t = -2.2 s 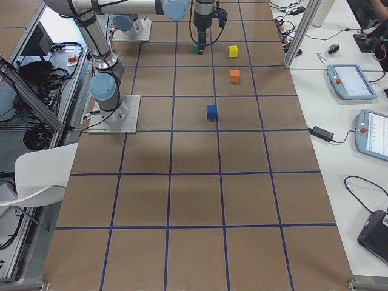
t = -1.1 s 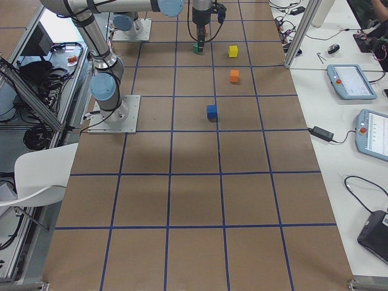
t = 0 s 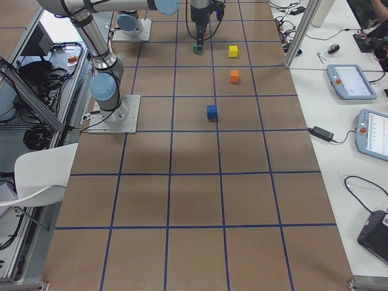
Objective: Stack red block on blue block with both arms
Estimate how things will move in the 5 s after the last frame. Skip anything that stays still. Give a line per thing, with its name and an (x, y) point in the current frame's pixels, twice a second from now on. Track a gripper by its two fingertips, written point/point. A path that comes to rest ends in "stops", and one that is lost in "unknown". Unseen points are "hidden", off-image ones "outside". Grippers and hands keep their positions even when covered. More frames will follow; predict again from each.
red block: (202, 34) (206, 34) (210, 34) (213, 40) (211, 58) (211, 63) stops
left gripper: (199, 50)/(199, 46) (199, 50)/(199, 46) (199, 50)/(199, 46) (199, 50)/(199, 46) (199, 50)/(199, 46) (199, 50)/(199, 46) (200, 50)/(200, 46) (209, 54)/(208, 49) (215, 58)/(214, 53) (215, 60)/(214, 55) (215, 63)/(215, 57)
right gripper: (203, 36)/(203, 32) (208, 36)/(207, 31) (212, 35)/(212, 31) (216, 42)/(215, 37) (215, 61)/(214, 56) (218, 62)/(217, 57) (224, 37)/(223, 32) outside outside outside outside

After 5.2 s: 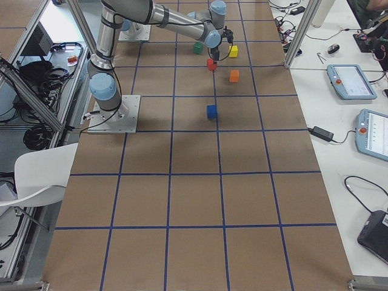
red block: (212, 64) (212, 64) (211, 64) (209, 66) (208, 67) (208, 74) (210, 85) (212, 96) (213, 103) stops
left gripper: (215, 64)/(215, 58) (214, 66)/(214, 61) (213, 68)/(212, 62) (211, 69)/(210, 64) (208, 70)/(208, 65) (208, 76)/(208, 71) (211, 87)/(210, 82) (213, 98)/(212, 93) (214, 106)/(213, 100) stops

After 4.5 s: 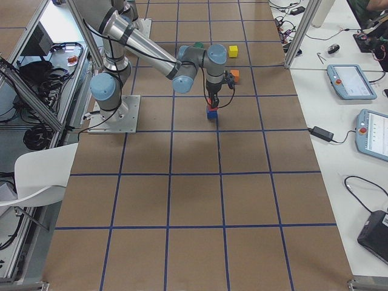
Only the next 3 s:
left gripper: (214, 107)/(213, 102) (214, 108)/(213, 102) (214, 110)/(213, 102) (213, 104)/(212, 97) (204, 76)/(204, 70) (200, 60)/(200, 55) (200, 57)/(200, 53)

